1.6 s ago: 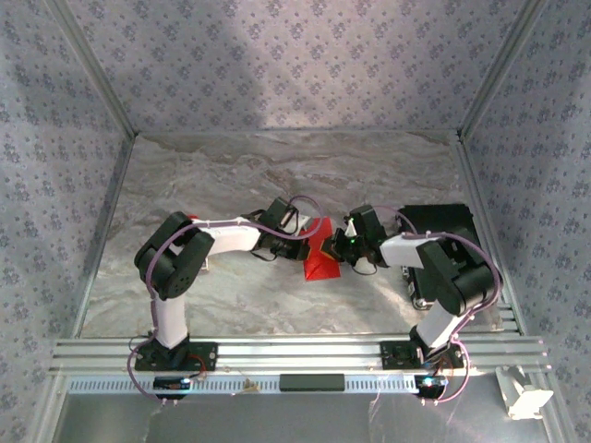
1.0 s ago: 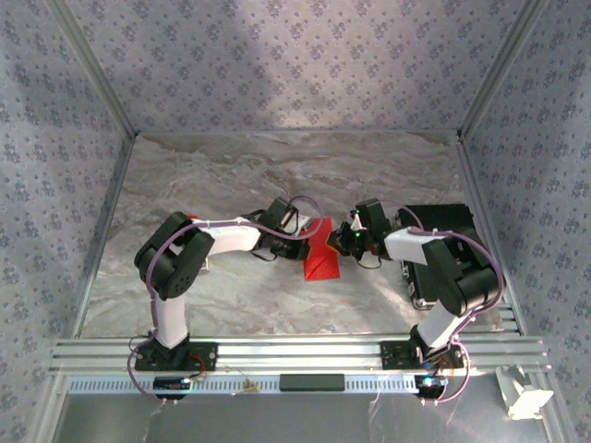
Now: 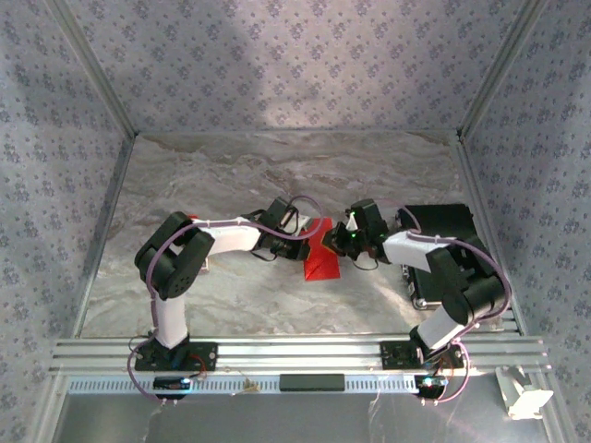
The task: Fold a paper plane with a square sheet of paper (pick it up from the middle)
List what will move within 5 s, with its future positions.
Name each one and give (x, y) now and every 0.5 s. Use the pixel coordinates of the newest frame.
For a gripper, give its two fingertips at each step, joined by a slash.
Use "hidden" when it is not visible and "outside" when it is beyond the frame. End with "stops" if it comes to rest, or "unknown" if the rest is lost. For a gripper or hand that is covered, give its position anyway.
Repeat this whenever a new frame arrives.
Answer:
robot's left gripper: (308, 256)/(308, 256) (307, 256)/(307, 256) (296, 245)/(303, 246) (321, 259)/(321, 259) (324, 268)/(324, 268) (318, 273)/(318, 273) (316, 273)/(317, 273) (315, 273)/(315, 273) (308, 279)/(308, 279) (305, 275)/(306, 275) (314, 268)/(314, 268)
robot's right gripper: (323, 242)/(324, 243) (321, 254)/(322, 255) stops

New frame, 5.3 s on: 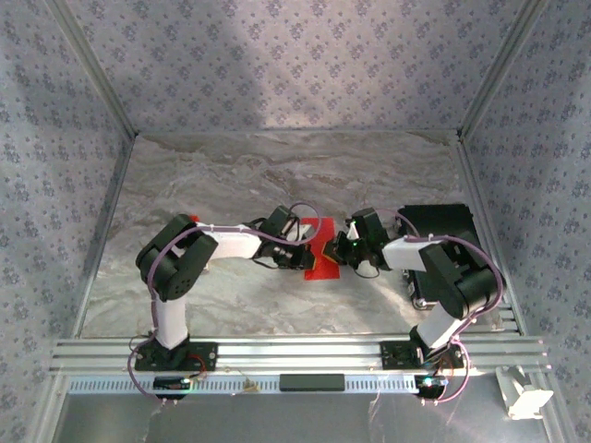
robot's left gripper: (313, 268)/(313, 268) (312, 268)/(312, 268) (312, 268)/(312, 268) (312, 268)/(312, 268) (314, 261)/(314, 261) (320, 262)/(320, 262) (315, 266)/(315, 266) (316, 266)/(316, 266) (315, 272)/(315, 272) (305, 278)/(306, 278) (304, 267)/(305, 267)
robot's right gripper: (323, 252)/(324, 253) (320, 255)/(320, 256) (335, 242)/(336, 243) (325, 250)/(325, 250) stops

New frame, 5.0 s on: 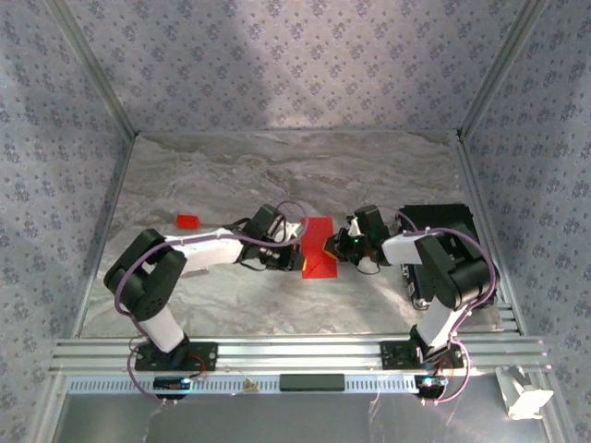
robot's left gripper: (304, 267)/(304, 267) (312, 249)/(312, 249) (309, 251)/(309, 251) (309, 252)/(309, 252) (308, 252)/(308, 252) (309, 252)/(309, 252) (309, 253)/(309, 253) (308, 254)/(308, 254) (308, 254)/(308, 254) (306, 253)/(307, 253) (290, 223)/(297, 223)
robot's right gripper: (324, 248)/(325, 250) (331, 245)/(338, 250) (331, 261)/(340, 267) (329, 269)/(338, 275) (327, 268)/(336, 274) (321, 254)/(330, 260) (324, 248)/(331, 254) (326, 248)/(330, 253) (326, 247)/(329, 250) (328, 248)/(329, 248) (335, 240)/(335, 240)

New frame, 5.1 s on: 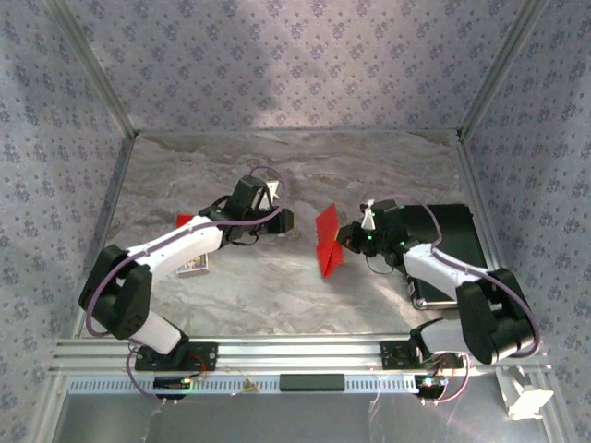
red paper sheet: (329, 240) (338, 234) (331, 239) (324, 244) (318, 248) (313, 250) stops
robot's left gripper: (285, 221)/(292, 221) (266, 213)/(278, 212) (252, 212)/(268, 210) (232, 213)/(249, 210) (209, 216)/(227, 210) (225, 226)/(240, 221) (272, 243)/(283, 239) (283, 250)/(294, 245) (288, 252)/(297, 247) (292, 253)/(298, 249) (293, 252)/(298, 248)
robot's right gripper: (336, 237)/(336, 237) (343, 231)/(343, 231) (351, 231)/(351, 231) (347, 232)/(348, 232) (297, 250)/(302, 248) (319, 242)/(323, 243) (318, 251)/(319, 251) (320, 257)/(321, 257) stops

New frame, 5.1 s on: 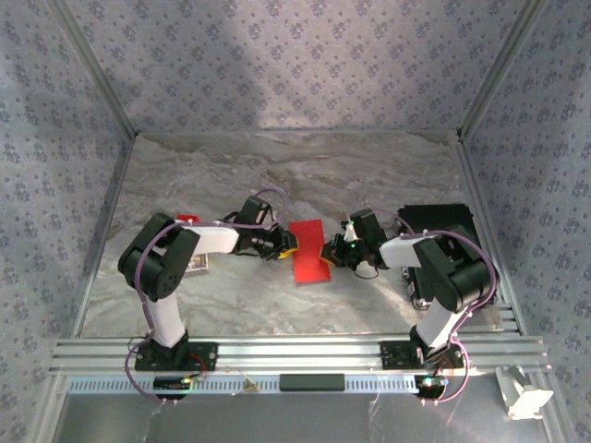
red paper sheet: (309, 251) (307, 250) (303, 249) (302, 248) (302, 248) (302, 248) (302, 248) (300, 248) (298, 250) (296, 257) (295, 261)
robot's left gripper: (294, 251)/(298, 248) (294, 249)/(294, 249) (288, 246)/(288, 246) (288, 246)/(288, 246) (288, 246)/(289, 246) (288, 246)/(289, 246) (288, 247)/(288, 247) (271, 242)/(283, 234) (264, 238)/(276, 230) (276, 229)/(281, 225) (292, 246)/(294, 245)
robot's right gripper: (320, 256)/(321, 257) (315, 249)/(325, 255) (300, 263)/(317, 253) (287, 282)/(299, 264) (291, 275)/(297, 265) (293, 272)/(295, 269) (293, 271)/(294, 270) (295, 267)/(295, 267) (294, 264)/(294, 264) (286, 275)/(287, 275) (287, 277)/(287, 277)

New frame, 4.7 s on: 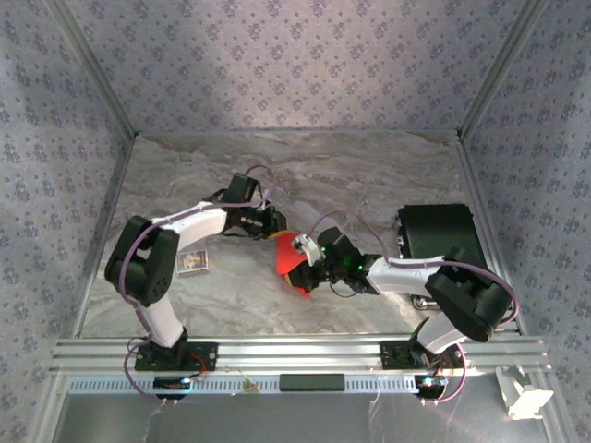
robot's left gripper: (284, 232)/(288, 230) (292, 249)/(294, 248) (292, 249)/(294, 248) (292, 249)/(294, 248) (292, 248)/(294, 247) (292, 248)/(294, 247) (292, 248)/(294, 247) (292, 248)/(294, 247) (292, 248)/(294, 247) (292, 248)/(294, 247) (286, 240)/(293, 237)
robot's right gripper: (287, 277)/(287, 277) (288, 275)/(288, 275) (298, 269)/(298, 269) (303, 271)/(304, 271) stops

